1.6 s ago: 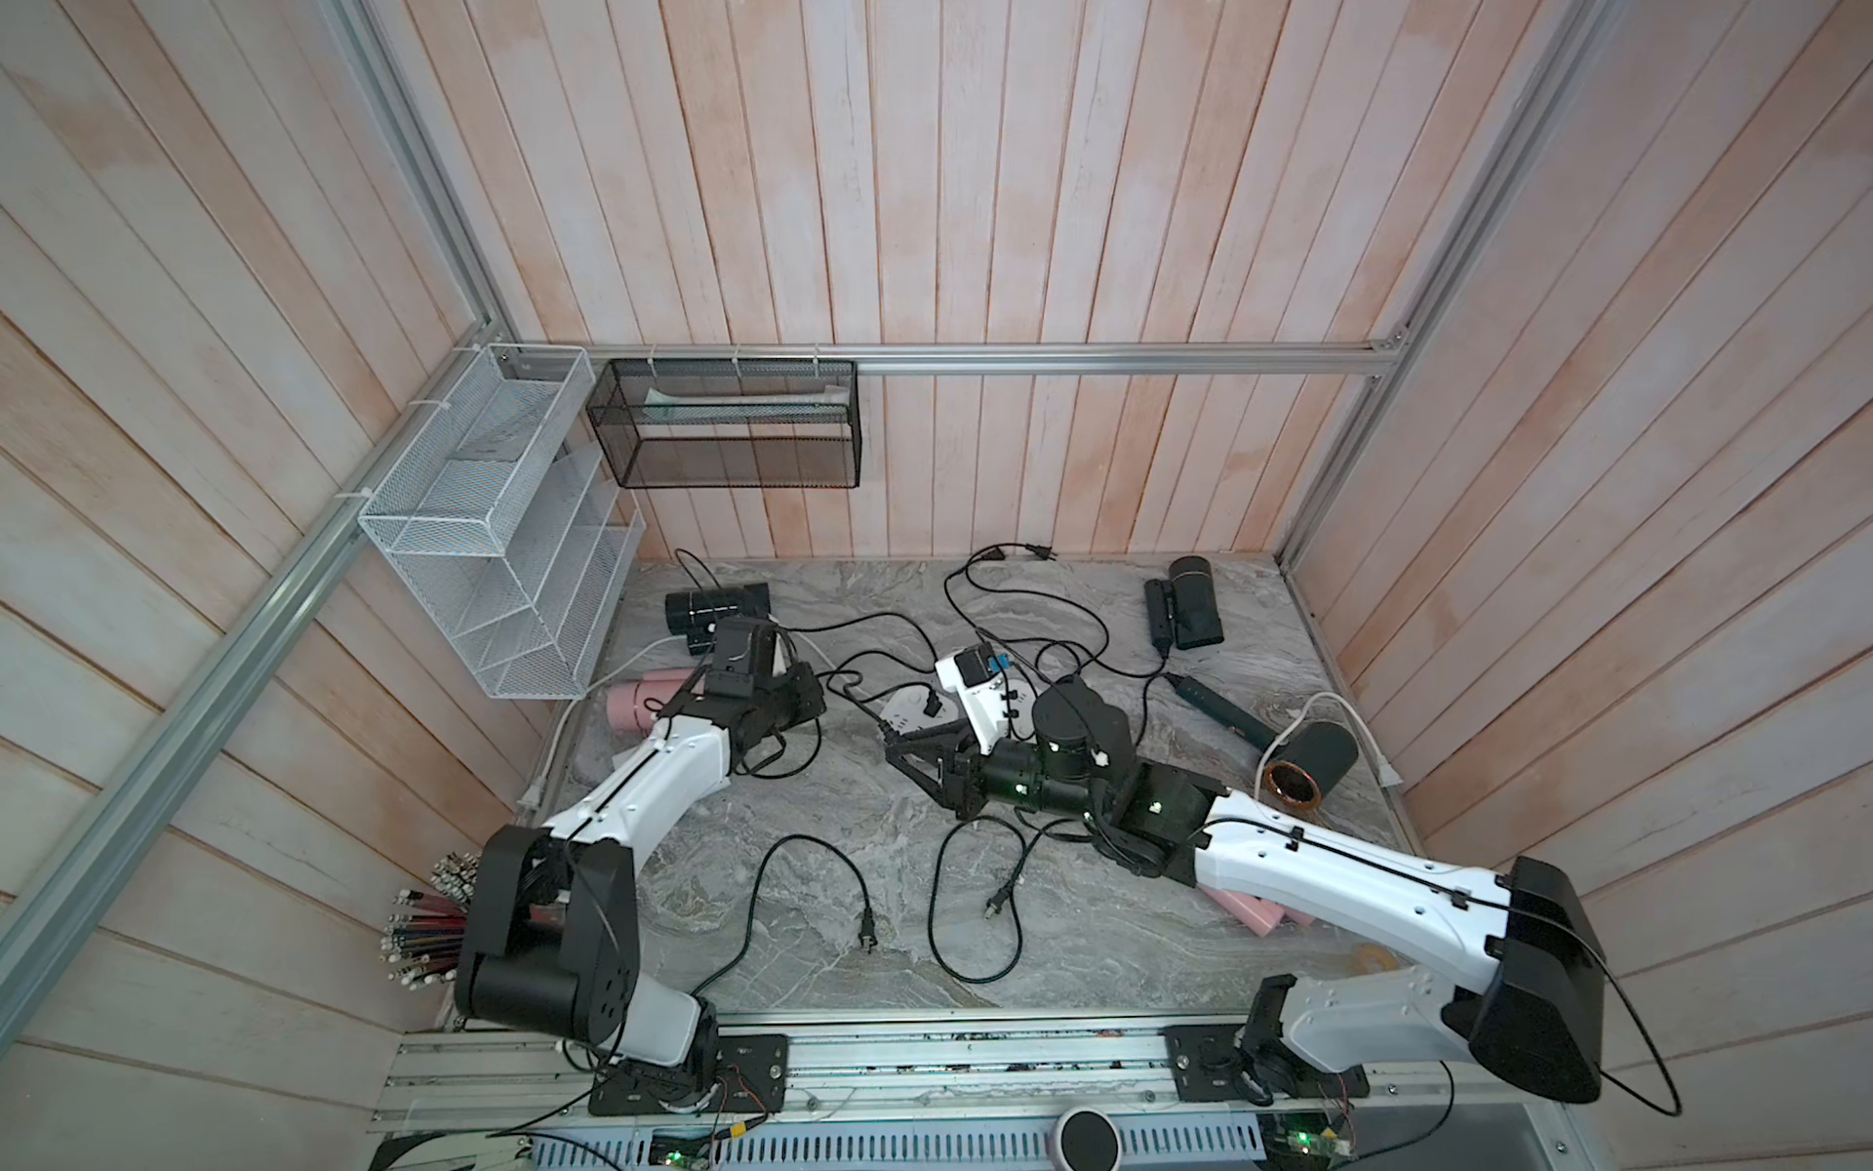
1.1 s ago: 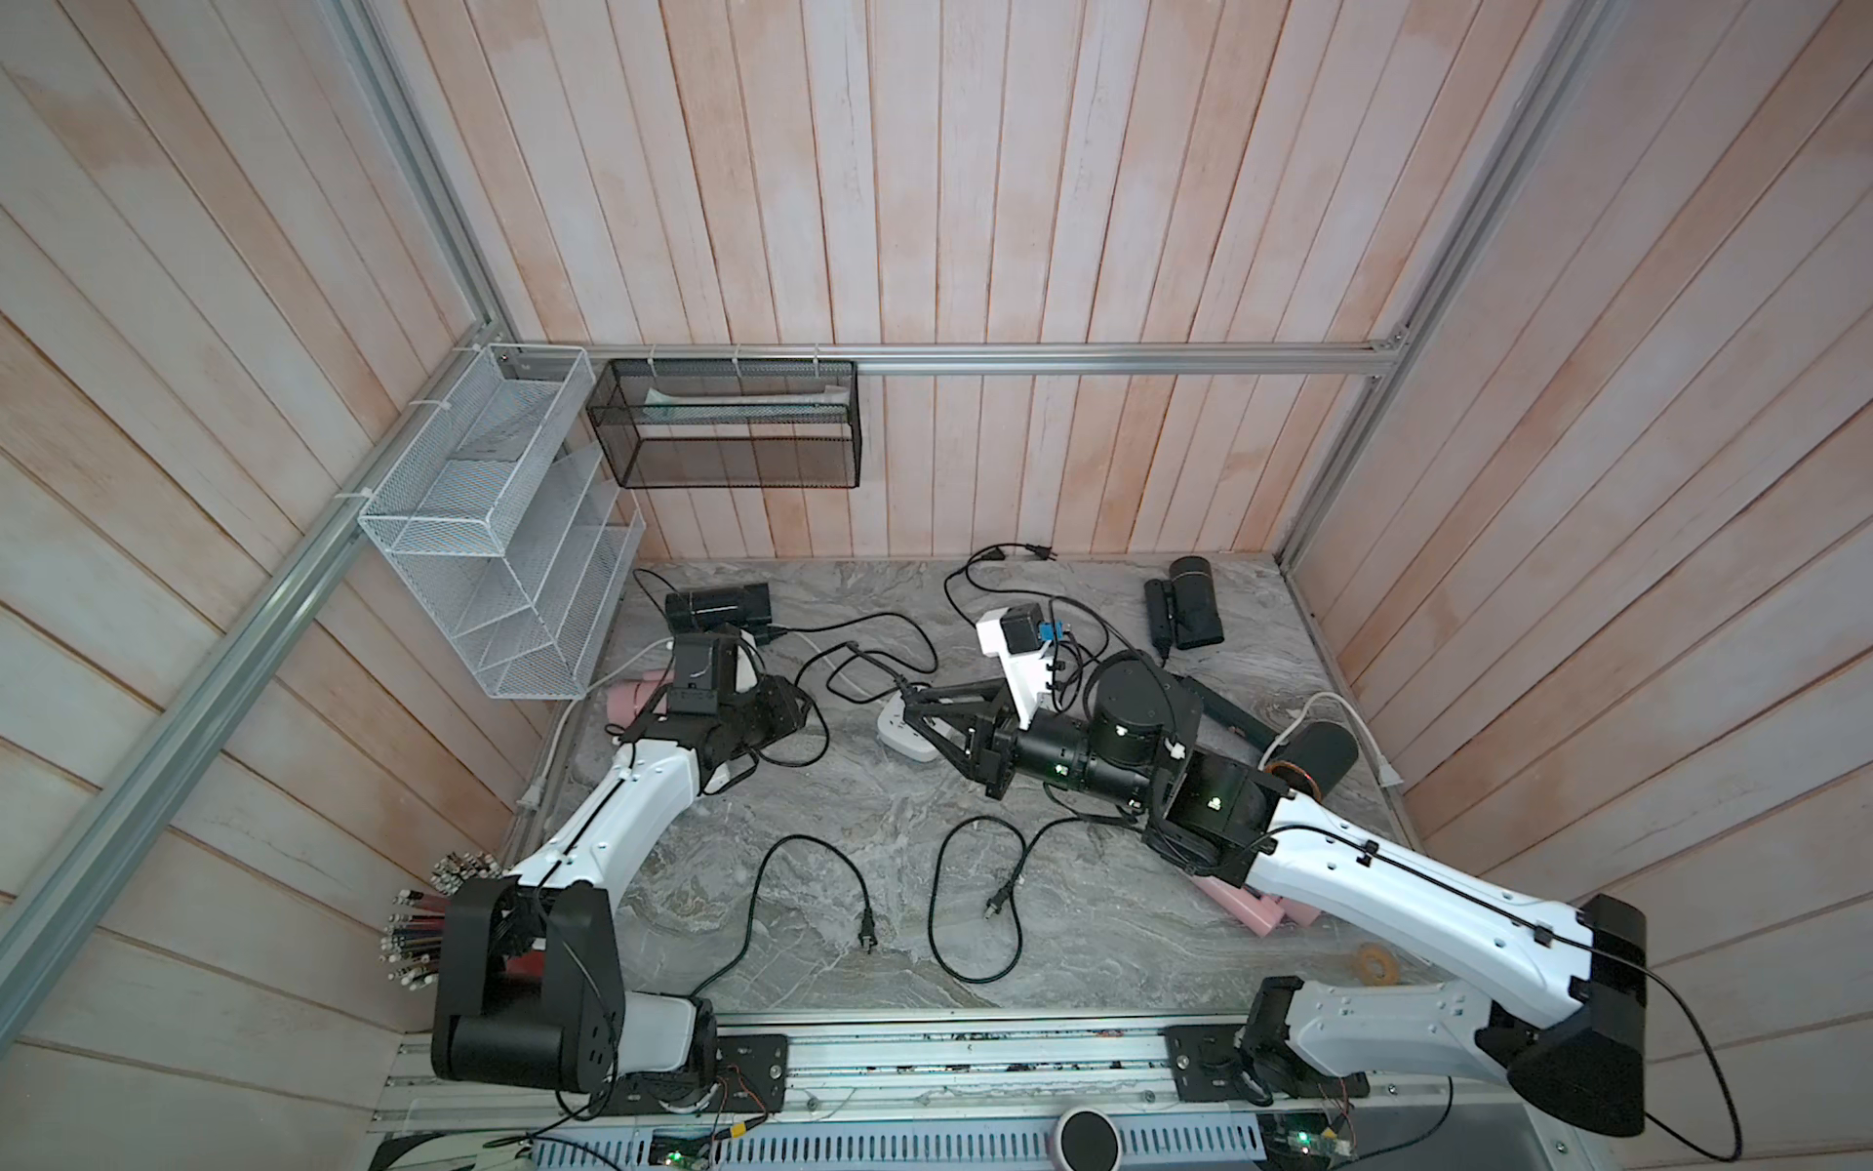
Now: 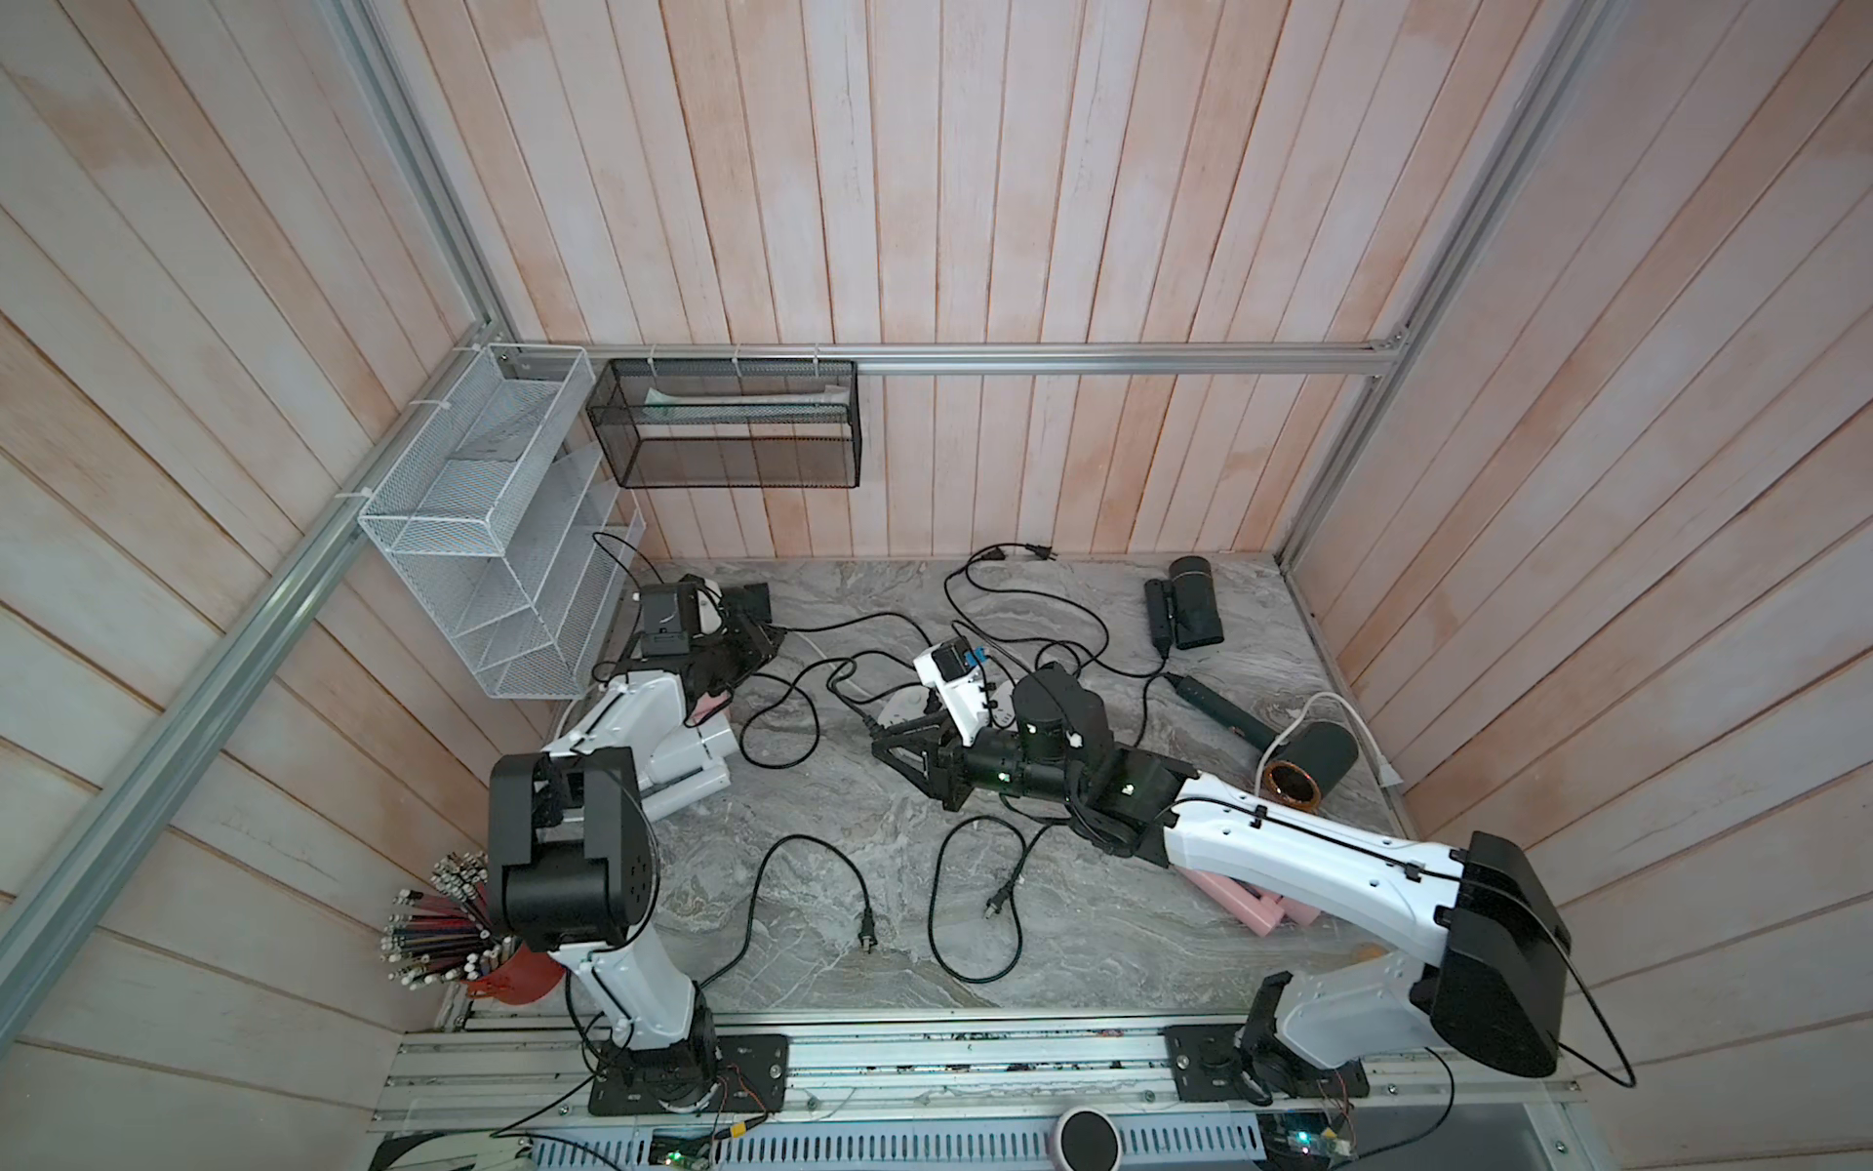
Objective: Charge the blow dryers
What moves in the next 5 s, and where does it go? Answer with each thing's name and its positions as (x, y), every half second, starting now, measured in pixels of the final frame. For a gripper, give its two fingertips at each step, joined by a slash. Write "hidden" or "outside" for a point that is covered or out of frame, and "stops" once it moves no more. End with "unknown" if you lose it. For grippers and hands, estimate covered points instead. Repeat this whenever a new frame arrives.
black plug of pink blow dryer: (881, 732) (879, 730) (879, 729) (883, 729) (884, 729) (892, 724) (905, 716) (918, 708) stops
robot's left gripper: (760, 652)/(782, 634) (783, 670)/(805, 654) (861, 725)/(877, 708) (880, 731)/(890, 721) (881, 725)/(885, 720) (888, 717)/(894, 716) (903, 699)/(911, 702) (913, 694)/(919, 696) (917, 695)/(923, 696) (921, 703)/(926, 705) (921, 708)/(929, 710)
robot's right gripper: (874, 749)/(886, 737) (868, 752)/(880, 740) (876, 743)/(889, 730) (875, 749)/(889, 735) (877, 749)/(891, 736) (906, 772)/(934, 749) (972, 772)/(1012, 748) (959, 759)/(991, 745) (915, 735)/(949, 719) (910, 730)/(934, 717) (912, 733)/(927, 724)

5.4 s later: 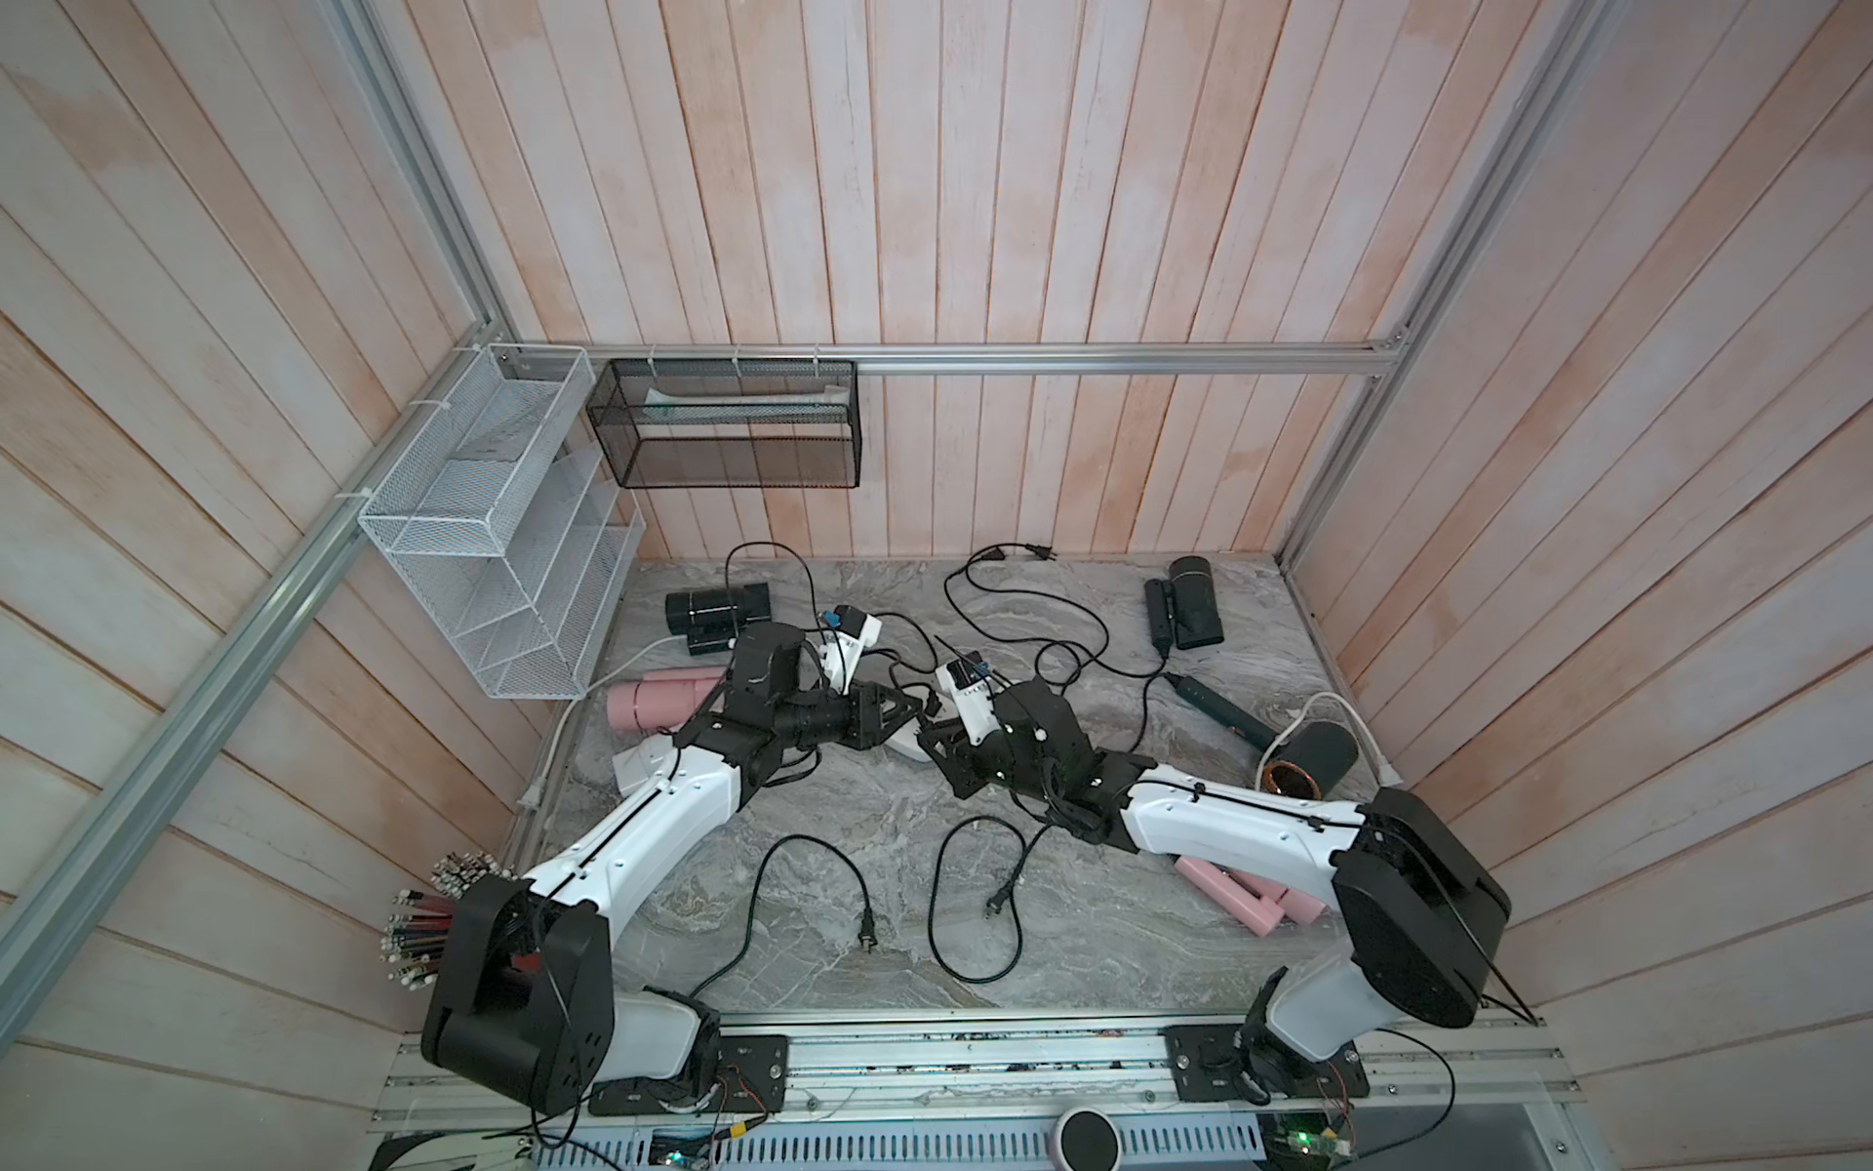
robot's right gripper: (918, 739)/(933, 730) (916, 743)/(931, 733) (913, 746)/(934, 732) (916, 763)/(966, 731) (967, 756)/(1020, 729) (977, 771)/(1030, 746) stops

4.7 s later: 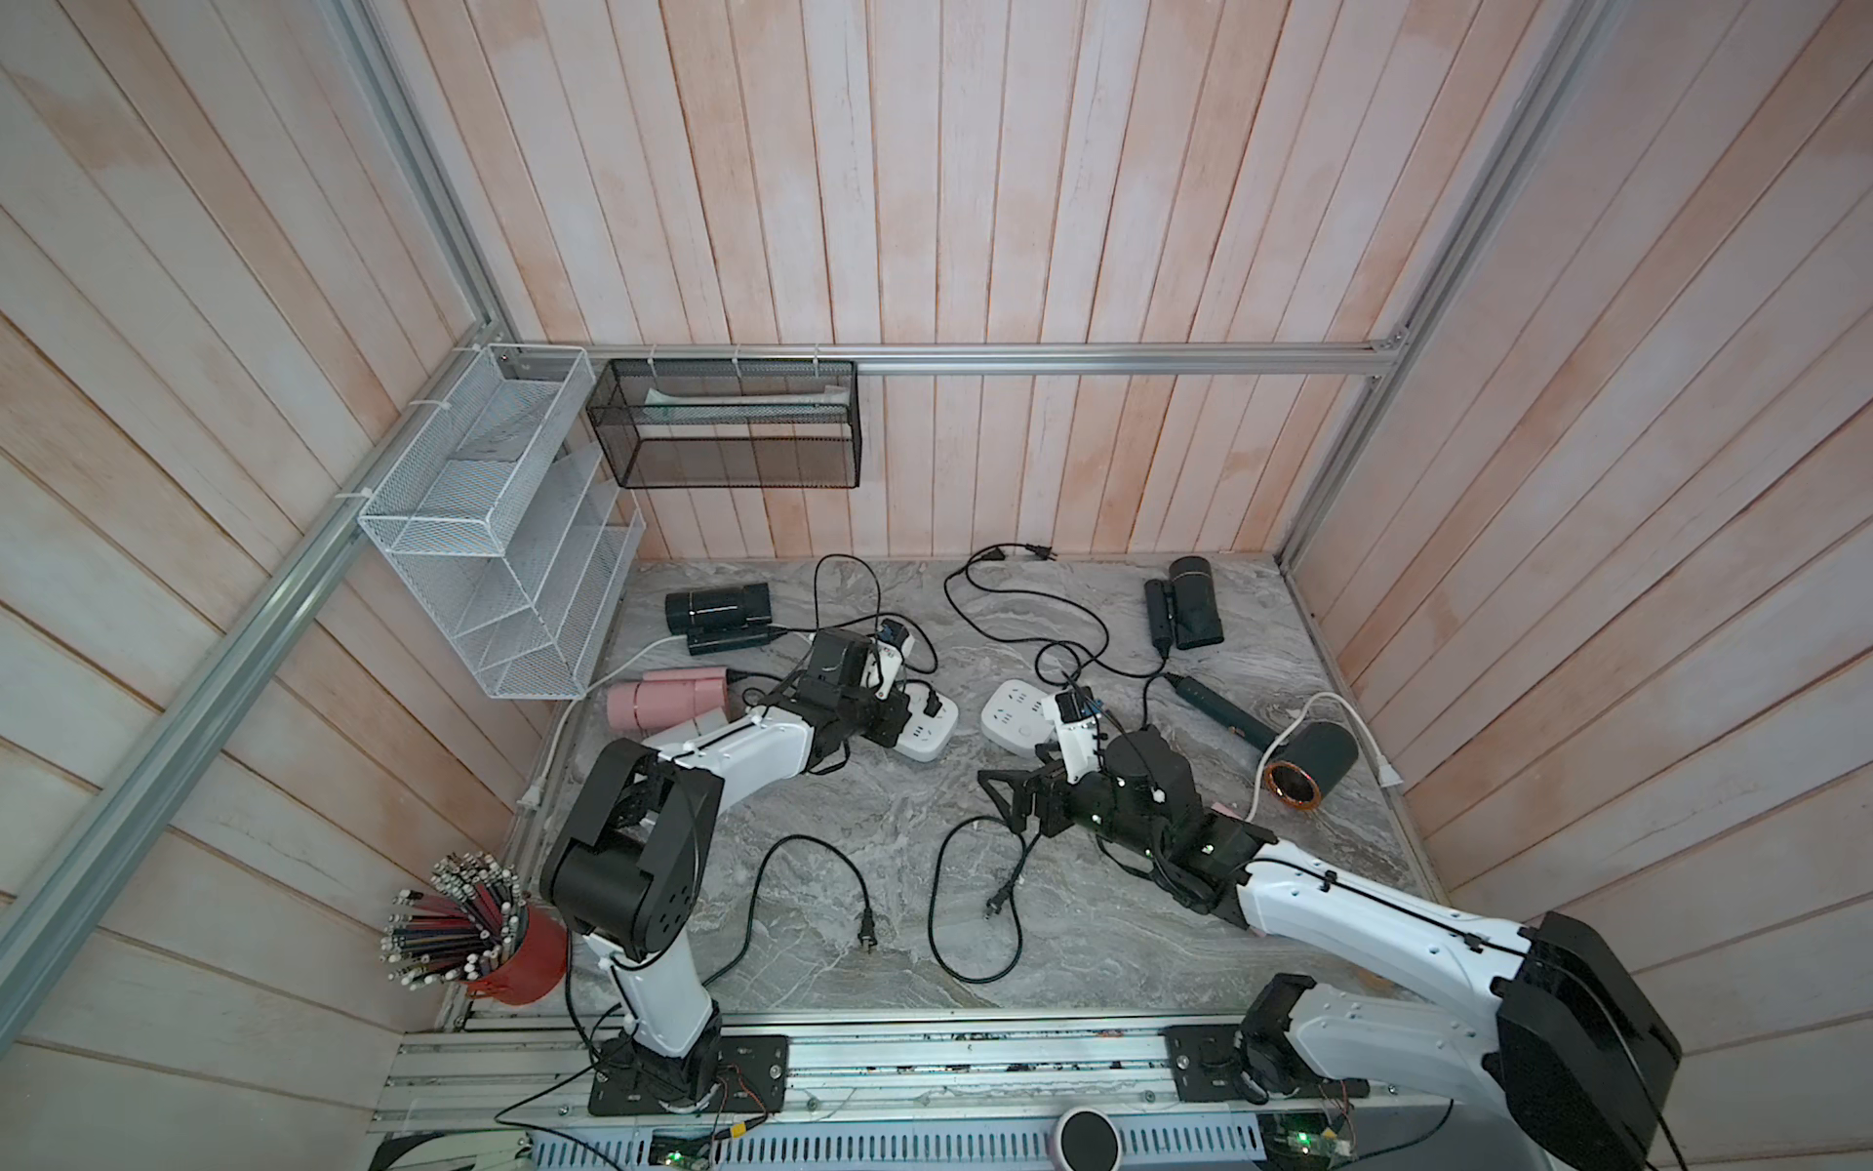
robot's left gripper: (902, 703)/(907, 705) (904, 706)/(909, 708) (904, 720)/(910, 722) (905, 720)/(910, 722) (902, 719)/(908, 720) (887, 726)/(911, 733) (857, 772)/(886, 773) (831, 838)/(860, 827) (800, 838)/(824, 823) stops
robot's right gripper: (980, 775)/(1034, 751) (981, 779)/(1035, 755) (981, 779)/(1034, 756) (983, 785)/(1037, 762) (983, 786)/(1036, 763) (983, 786)/(1035, 763) (966, 822)/(1008, 797) (896, 918)/(937, 894) (846, 947)/(887, 932) stops

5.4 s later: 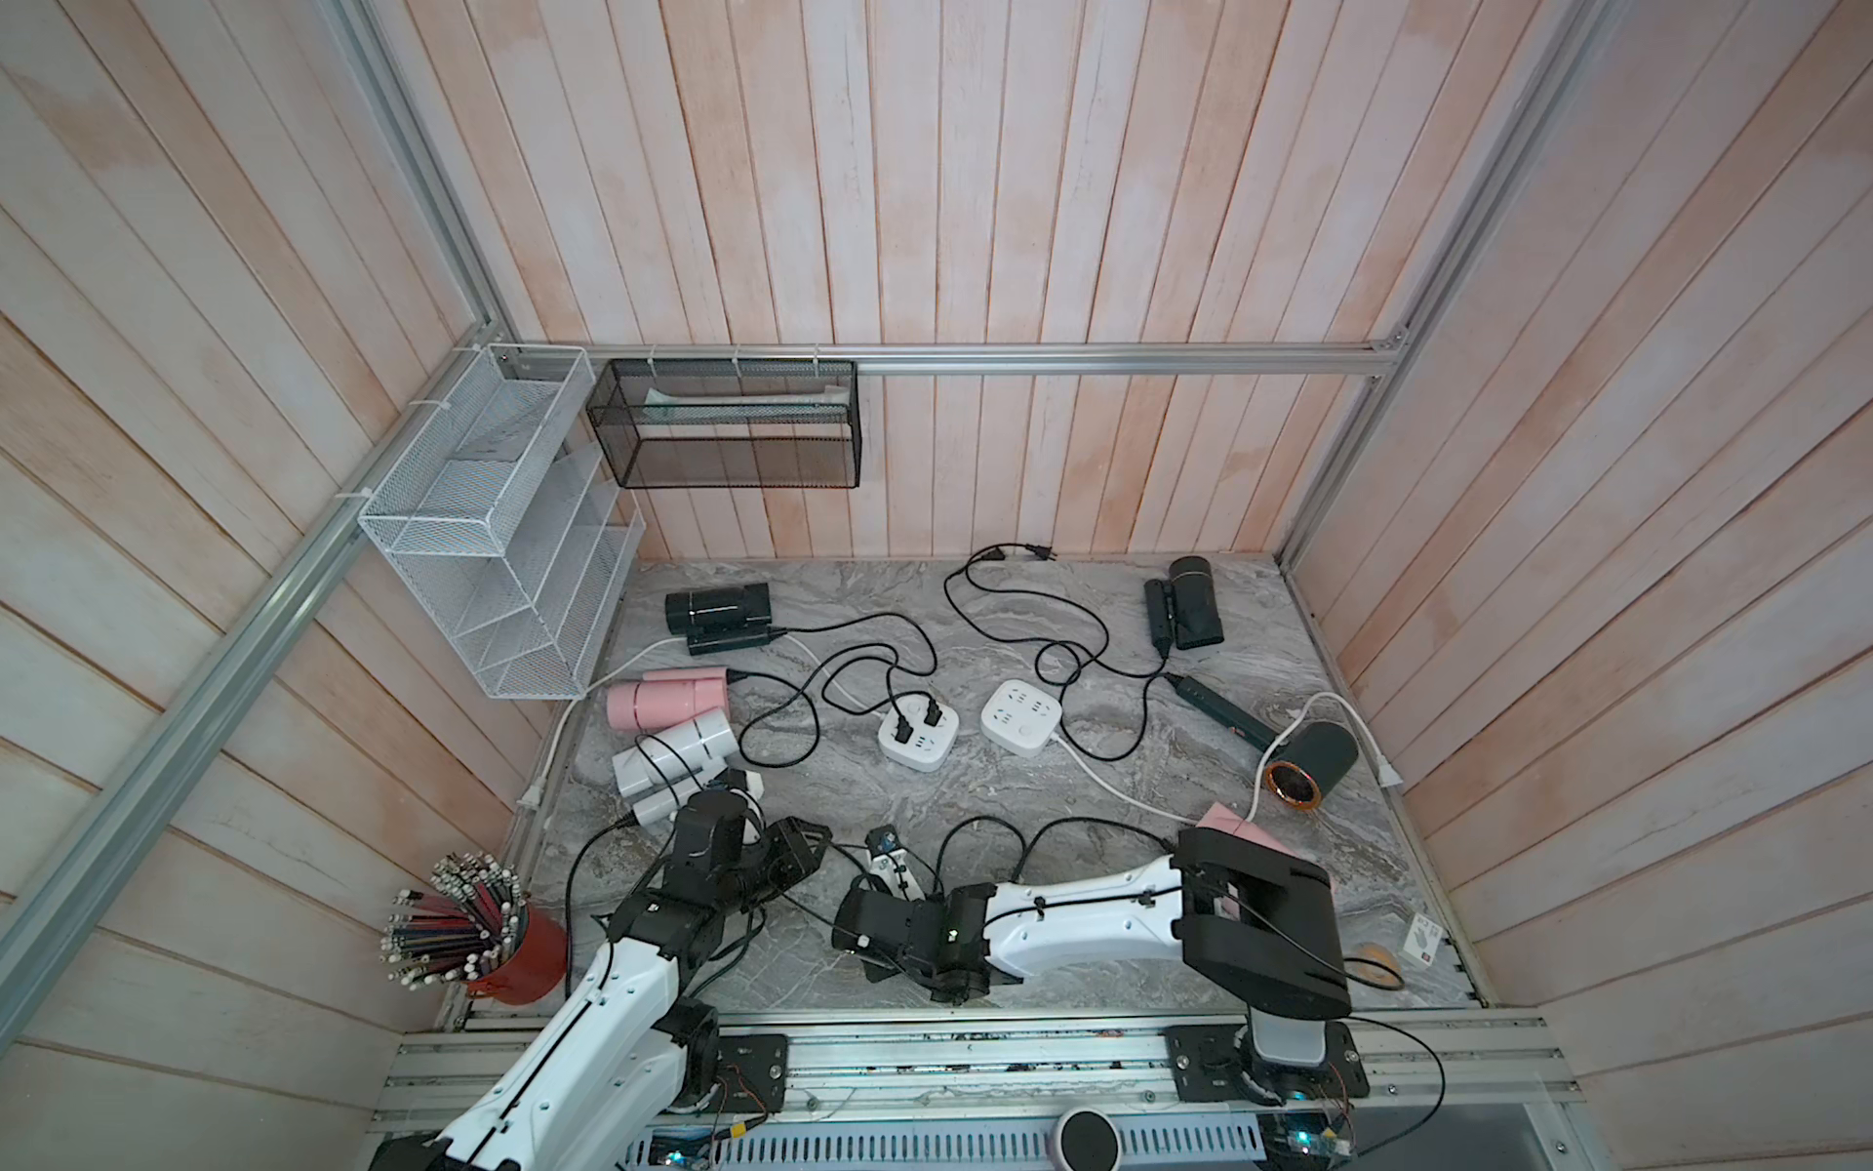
black plug of white blow dryer: hidden (935, 857) (961, 811) (963, 807) (963, 810) (963, 813) (959, 780) (942, 727) (927, 723) stops
robot's left gripper: (808, 848)/(830, 833) (859, 839)/(875, 833) (907, 811)/(913, 817) (941, 785)/(941, 793) (956, 802)/(955, 807) (958, 807)/(957, 809) (946, 763)/(948, 764) (928, 709)/(934, 711) stops
robot's right gripper: (871, 926)/(887, 920) (929, 864)/(940, 860) (959, 811)/(965, 807) (965, 827)/(966, 820) (967, 835)/(967, 828) (969, 830)/(968, 823) (985, 812)/(999, 788) (1010, 782)/(1059, 759) (1024, 762)/(1082, 744) stops

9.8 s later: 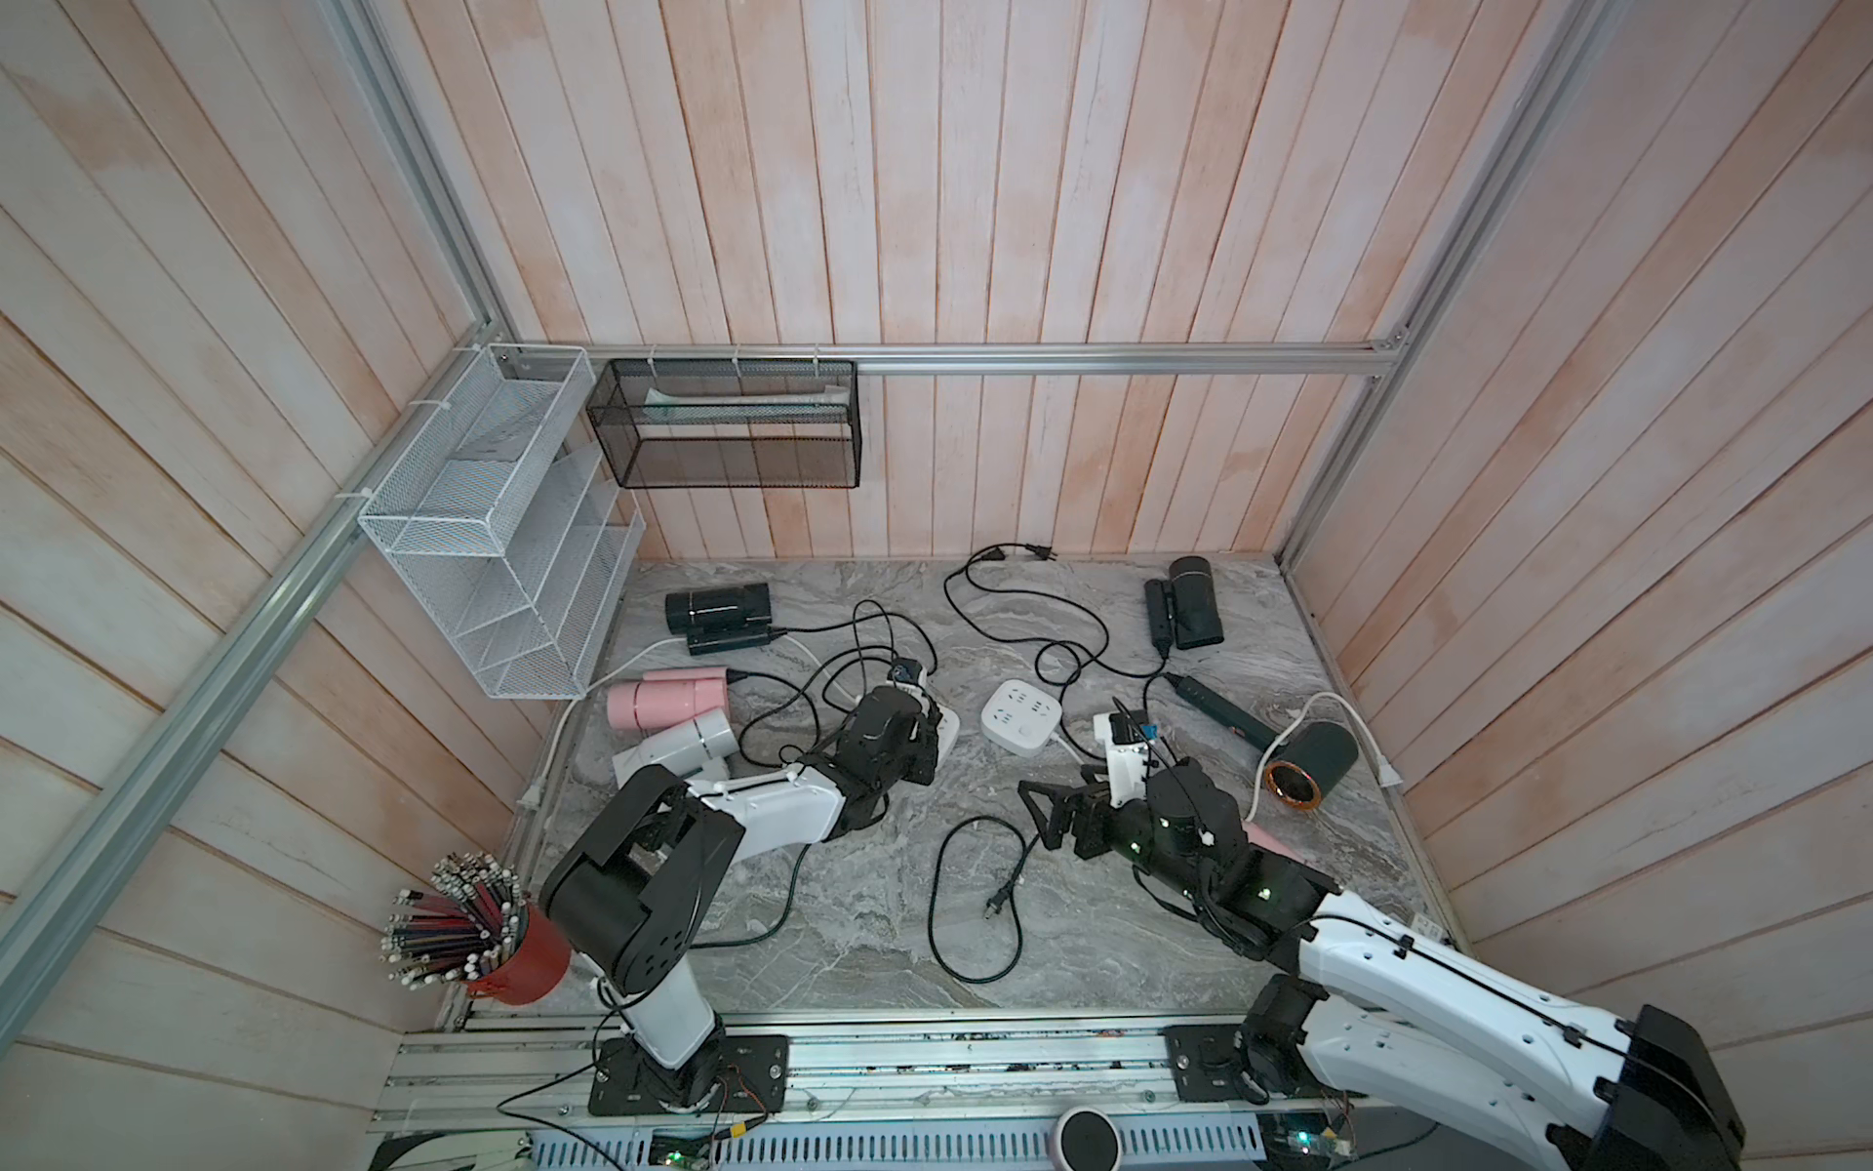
robot's left gripper: (919, 734)/(926, 735) (917, 733)/(924, 734) (879, 721)/(885, 722) (876, 723)/(886, 724) (865, 739)/(890, 742) (874, 751)/(914, 750) (885, 760)/(934, 750) (862, 755)/(906, 739) stops
robot's right gripper: (1022, 785)/(1080, 771) (1022, 784)/(1080, 771) (1023, 784)/(1081, 770) (1023, 784)/(1081, 770) (1021, 785)/(1080, 771) (1035, 782)/(1091, 773) (1061, 723)/(1112, 724) (1086, 649)/(1119, 656) (1085, 651)/(1110, 658) (1075, 655)/(1095, 662) (1090, 659)/(1093, 660)

